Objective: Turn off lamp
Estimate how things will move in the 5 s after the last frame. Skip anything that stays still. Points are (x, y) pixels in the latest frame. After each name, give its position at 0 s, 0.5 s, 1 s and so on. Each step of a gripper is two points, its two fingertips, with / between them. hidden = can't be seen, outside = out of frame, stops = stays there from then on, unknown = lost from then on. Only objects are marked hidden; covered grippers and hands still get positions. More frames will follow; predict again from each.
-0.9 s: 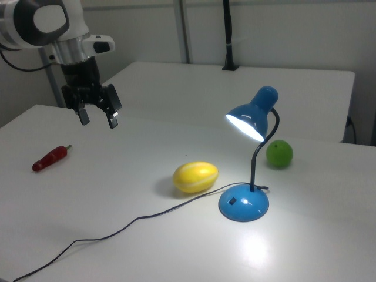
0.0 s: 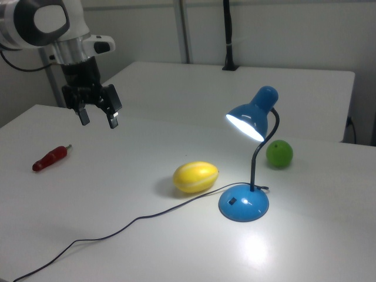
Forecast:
gripper: (119, 126)/(94, 123) (118, 127)/(96, 124) (109, 129)/(108, 129) (112, 130)/(112, 130) (150, 147)/(150, 147) (182, 182)/(182, 182) (210, 202)/(210, 202) (225, 204)/(225, 203) (232, 199)/(232, 198) (236, 201)/(236, 201) (236, 202)/(236, 202)

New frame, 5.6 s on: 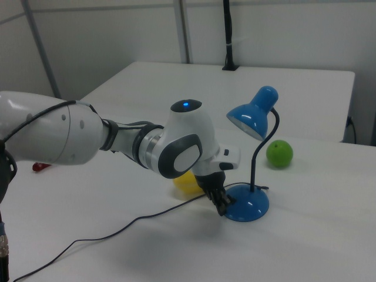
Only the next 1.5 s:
gripper: (228, 213)/(228, 213) (208, 199)/(208, 198) (144, 151)/(143, 151) (105, 133)/(104, 133)

